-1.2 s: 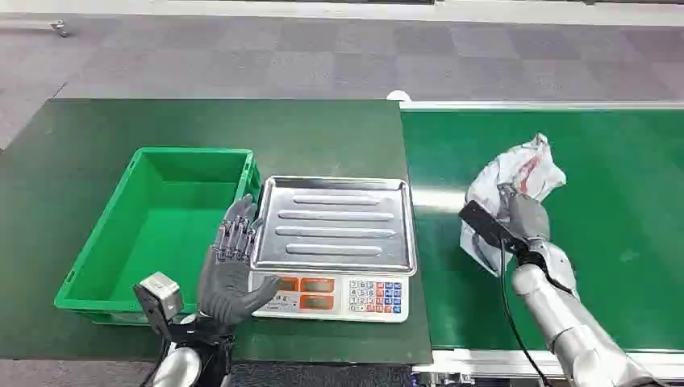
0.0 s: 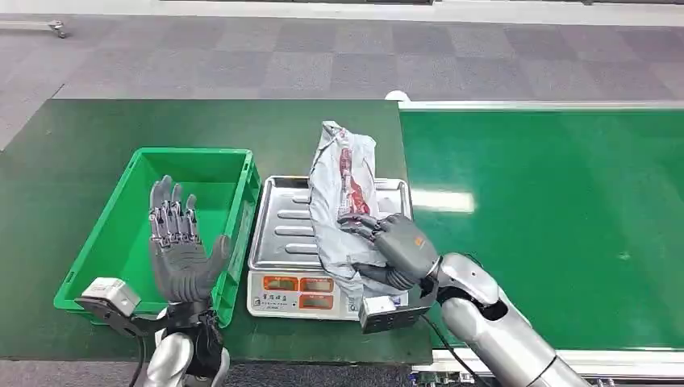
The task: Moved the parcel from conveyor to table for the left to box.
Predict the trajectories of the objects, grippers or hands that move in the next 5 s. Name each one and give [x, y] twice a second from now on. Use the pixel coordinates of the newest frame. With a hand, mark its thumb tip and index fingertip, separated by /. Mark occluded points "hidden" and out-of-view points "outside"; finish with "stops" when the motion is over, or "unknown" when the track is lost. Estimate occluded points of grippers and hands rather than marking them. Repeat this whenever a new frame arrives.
gray plastic parcel with red print: [352, 216] [356, 222] [360, 228] [361, 232] [361, 232] [361, 233] [361, 235] [361, 236] [355, 226] [312, 204] [217, 197]
left robot hand: [223, 237]/[191, 196] [225, 236]/[195, 197] [227, 234]/[199, 198] [214, 234]/[187, 196] [260, 218]/[244, 168] [295, 216]/[277, 177] [331, 214]/[311, 186] [367, 212]/[344, 196] [347, 197]/[328, 180] [289, 180]/[275, 163] [187, 186]/[175, 169]
right robot hand: [355, 266]/[339, 220] [351, 266]/[338, 215] [346, 265]/[338, 210] [421, 238]/[434, 172] [558, 233]/[595, 215] [545, 227]/[584, 207] [533, 220]/[572, 200] [520, 214]/[560, 192] [520, 214]/[559, 193] [524, 220]/[563, 201] [528, 233]/[567, 215]

